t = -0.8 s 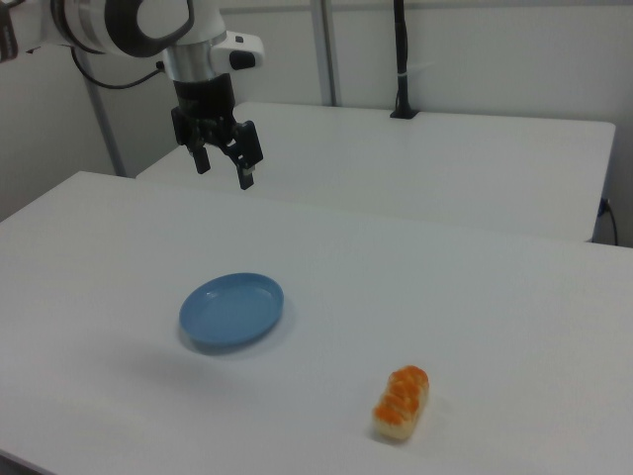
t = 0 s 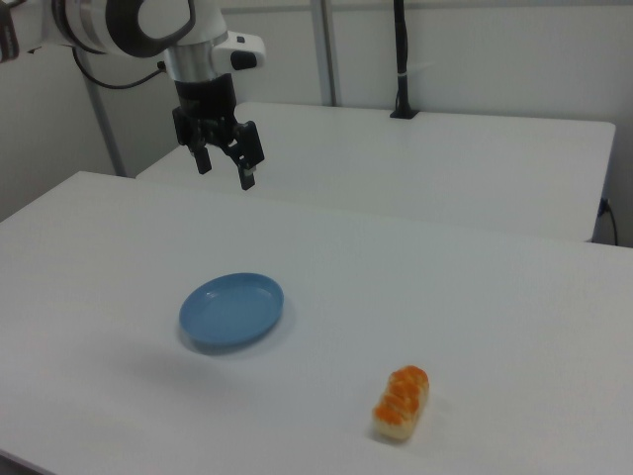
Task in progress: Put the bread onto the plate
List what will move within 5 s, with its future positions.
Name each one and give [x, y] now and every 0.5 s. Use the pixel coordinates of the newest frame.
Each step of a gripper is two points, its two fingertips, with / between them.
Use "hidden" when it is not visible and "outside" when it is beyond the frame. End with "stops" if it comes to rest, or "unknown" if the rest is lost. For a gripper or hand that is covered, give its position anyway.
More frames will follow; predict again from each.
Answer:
orange-topped bread roll: [401, 403] [401, 403] [401, 403] [401, 403] [401, 403] [401, 403] [390, 394] [354, 371] [294, 334] [234, 297] [231, 300]
gripper: [249, 188]/[210, 174] [256, 195]/[217, 185] [327, 227]/[271, 227] [402, 299]/[338, 296] [432, 363]/[374, 353] [437, 400]/[383, 383] [424, 402]/[385, 386] [352, 319]/[334, 311] [248, 269]/[237, 264] [244, 290]/[234, 284] [254, 307]/[235, 297]

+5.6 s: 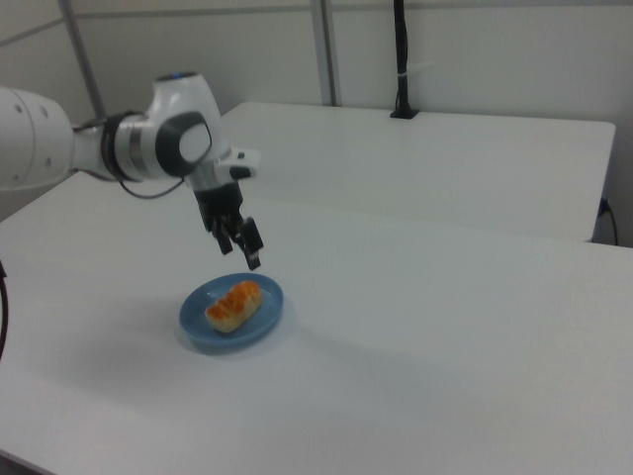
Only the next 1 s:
gripper: [257, 271]/[231, 257] [254, 214]/[230, 201] [250, 193]/[216, 179]

